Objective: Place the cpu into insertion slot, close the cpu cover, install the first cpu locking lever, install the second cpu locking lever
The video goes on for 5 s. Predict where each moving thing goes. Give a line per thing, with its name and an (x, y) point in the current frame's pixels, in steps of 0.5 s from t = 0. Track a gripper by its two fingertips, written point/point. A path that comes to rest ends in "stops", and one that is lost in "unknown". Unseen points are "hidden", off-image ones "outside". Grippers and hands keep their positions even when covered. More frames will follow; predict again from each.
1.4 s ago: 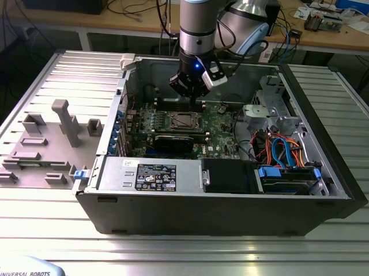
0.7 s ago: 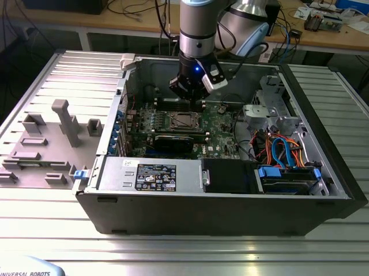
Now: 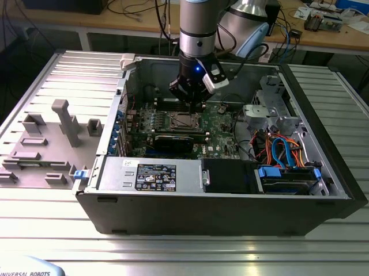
metal cpu locking lever: (199, 122) (199, 122) (199, 122) (199, 122) (199, 122) (199, 122) (198, 122) (196, 122) (195, 122) (193, 123) (191, 123)
gripper: (193, 112)/(192, 112) (192, 107)/(192, 108) (193, 110)/(192, 110) (193, 112)/(193, 112) (193, 113)/(193, 113) (193, 113)/(193, 113) (193, 114)/(193, 114) (193, 115)/(192, 115) (192, 118)/(192, 118) (191, 120)/(191, 120) (187, 123)/(186, 123)

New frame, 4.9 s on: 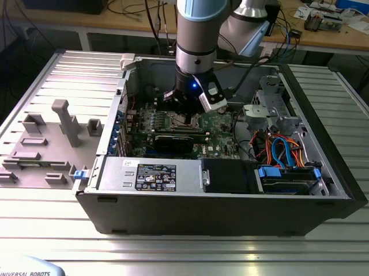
metal cpu locking lever: (192, 123) (189, 124) (187, 126) (186, 126) (185, 127) (184, 128) stops
gripper: (188, 122)/(188, 122) (182, 124)/(182, 124) (180, 126)/(180, 126) (179, 127)/(179, 127) (175, 127)/(175, 127) (173, 130)/(173, 130) (171, 129)/(171, 129) stops

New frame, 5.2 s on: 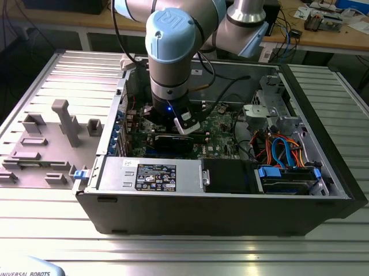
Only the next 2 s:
gripper: (169, 130)/(169, 130) (169, 130)/(169, 130) (169, 128)/(169, 128) (169, 124)/(169, 124) (169, 123)/(169, 123)

